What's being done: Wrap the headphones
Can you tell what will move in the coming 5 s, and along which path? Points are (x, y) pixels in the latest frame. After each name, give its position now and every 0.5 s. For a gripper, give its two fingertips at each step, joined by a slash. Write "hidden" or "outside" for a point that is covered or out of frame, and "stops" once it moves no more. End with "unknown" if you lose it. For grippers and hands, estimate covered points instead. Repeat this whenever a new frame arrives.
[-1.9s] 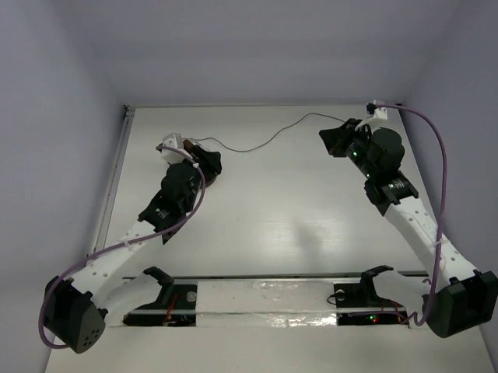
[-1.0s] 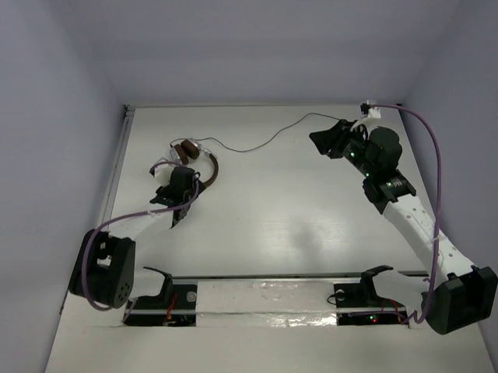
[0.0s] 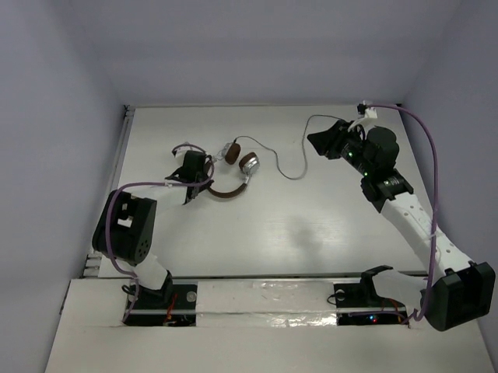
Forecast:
brown and silver wired headphones: (232, 169) (237, 166) (237, 166) (237, 166) (243, 174) (245, 176) (244, 174) (244, 133) (241, 134) (245, 108) (242, 99)
robot's left gripper: (205, 182)/(207, 181) (208, 167)/(224, 164) (211, 196)/(224, 189) (213, 191)/(226, 182) (217, 186)/(219, 184) (211, 187)/(220, 184) (216, 183)/(218, 182) (208, 132)/(211, 132) (209, 126)/(212, 126) (214, 97)/(217, 97) (214, 94)/(216, 95)
robot's right gripper: (308, 135)/(313, 135) (308, 135)/(313, 135) (308, 135)/(313, 136) (306, 137)/(311, 137) (306, 137)/(311, 137) (308, 137)/(313, 137) (313, 136)/(313, 136) (294, 151)/(304, 145) (282, 163)/(292, 150) (273, 168)/(282, 159) (269, 165)/(277, 158)

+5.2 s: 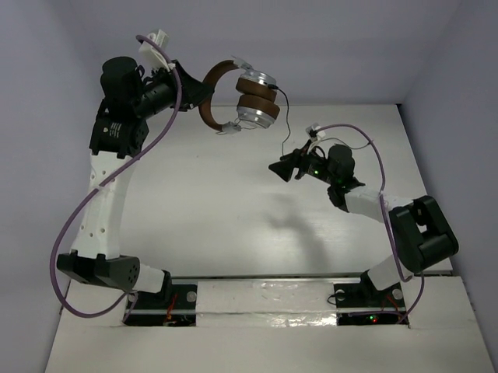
brown and silver wired headphones: (240, 96) (230, 84) (230, 101) (206, 95) (201, 104) (228, 122) (246, 144) (250, 162) (257, 178) (264, 189) (267, 183)
robot's left gripper: (212, 88)/(214, 88) (200, 73)/(202, 73) (209, 111)/(210, 110) (193, 115)/(193, 113) (189, 127)/(189, 125) (208, 138)/(209, 137) (215, 156)/(217, 155) (218, 164)/(221, 163) (227, 180)/(229, 180) (235, 183)/(237, 183) (241, 180)/(243, 180)
robot's right gripper: (269, 166)/(278, 159) (271, 164)/(278, 159) (258, 168)/(258, 168) (280, 185)/(280, 185) (247, 197)/(247, 197) (236, 205)/(236, 205) (245, 192)/(245, 192) (260, 175)/(260, 175) (282, 148)/(282, 148) (294, 138)/(294, 138) (289, 144)/(289, 144)

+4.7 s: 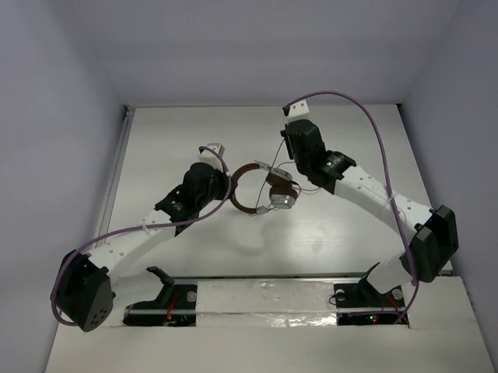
brown and silver wired headphones: (264, 188) (268, 180) (272, 165) (269, 139) (258, 119) (247, 101) (238, 96) (229, 99) (247, 127) (256, 151) (258, 151)
robot's left gripper: (235, 183)/(237, 183) (242, 176)/(244, 176) (244, 153)/(246, 154) (236, 126)/(239, 127) (224, 103)/(226, 103) (209, 95)/(211, 95) (200, 91)/(203, 91) (193, 102)/(196, 101) (212, 125)/(214, 125) (220, 158)/(223, 159) (215, 142)/(218, 142)
robot's right gripper: (296, 138)/(296, 138) (287, 145)/(287, 145) (268, 148)/(269, 147) (253, 163)/(255, 161) (252, 182)/(255, 180) (259, 189)/(263, 187) (253, 199)/(253, 199) (251, 222)/(251, 222) (254, 198)/(254, 198) (277, 172)/(277, 172) (273, 198)/(273, 198)

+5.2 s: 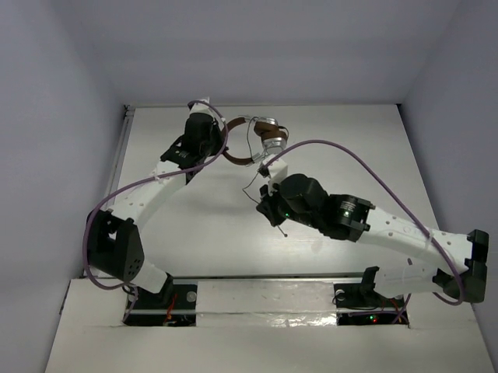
brown and silver wired headphones: (255, 141) (263, 176) (267, 181) (270, 190) (275, 189) (271, 176) (268, 162) (264, 153) (262, 141) (261, 137) (267, 144)
robot's left gripper: (224, 141)/(226, 141) (237, 171)/(240, 171) (240, 174)/(242, 174) (241, 186)/(244, 186) (250, 180)/(252, 180) (245, 165)/(247, 165) (242, 152)/(244, 152) (237, 140)/(239, 140) (236, 131)/(238, 131) (235, 129)/(237, 129) (242, 138)/(244, 138)
robot's right gripper: (257, 205)/(257, 205) (249, 185)/(249, 185) (269, 163)/(269, 163) (297, 135)/(297, 135) (303, 141)/(303, 141) (288, 154)/(288, 154) (280, 161)/(280, 161) (268, 169)/(268, 169) (264, 179)/(264, 179) (269, 169)/(277, 165) (251, 158)/(259, 153)

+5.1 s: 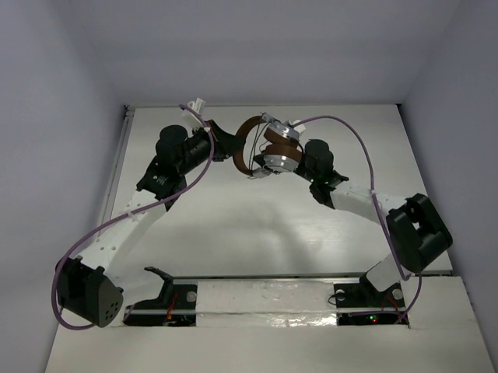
brown and silver wired headphones: (268, 146) (270, 150) (272, 152) (272, 152) (270, 137) (259, 126) (260, 141) (267, 154) (272, 161) (276, 162) (278, 161)
robot's left gripper: (242, 139)/(244, 138) (245, 142)/(247, 142) (246, 144)/(248, 144) (248, 145)/(250, 145) (242, 132)/(245, 132) (224, 122)/(226, 121) (221, 131)/(224, 131) (235, 158)/(238, 157) (240, 162)/(243, 161) (245, 163)/(248, 162) (246, 163)/(249, 162)
robot's right gripper: (253, 157)/(260, 153) (257, 166)/(264, 160) (261, 162)/(264, 160) (261, 163)/(264, 161) (259, 169)/(259, 169) (264, 181)/(264, 181) (245, 201)/(245, 201) (241, 190)/(241, 190) (247, 171)/(247, 171) (263, 160)/(263, 160) (267, 159)/(267, 159)

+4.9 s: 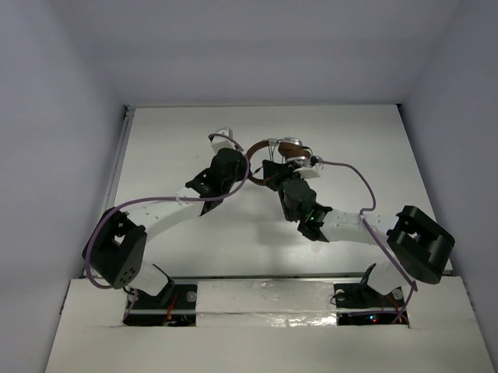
brown and silver wired headphones: (279, 161) (277, 161) (275, 160) (272, 144) (271, 143) (269, 142) (265, 134) (266, 134) (269, 132) (271, 129) (266, 138)
robot's left gripper: (247, 163)/(250, 163) (243, 165)/(246, 164) (245, 161)/(248, 160) (242, 147)/(245, 147) (240, 144)/(243, 143) (239, 144)/(242, 143) (232, 136)/(234, 135) (232, 130)/(235, 129) (234, 134)/(237, 133) (234, 121)/(237, 121) (232, 125)/(235, 125)
robot's right gripper: (266, 159)/(266, 159) (266, 161)/(266, 161) (259, 166)/(259, 166) (253, 171)/(257, 172) (252, 169)/(259, 171) (265, 190)/(265, 190) (273, 189)/(278, 190) (260, 170)/(270, 169) (262, 159)/(262, 159) (265, 173)/(265, 173) (239, 192)/(239, 192)

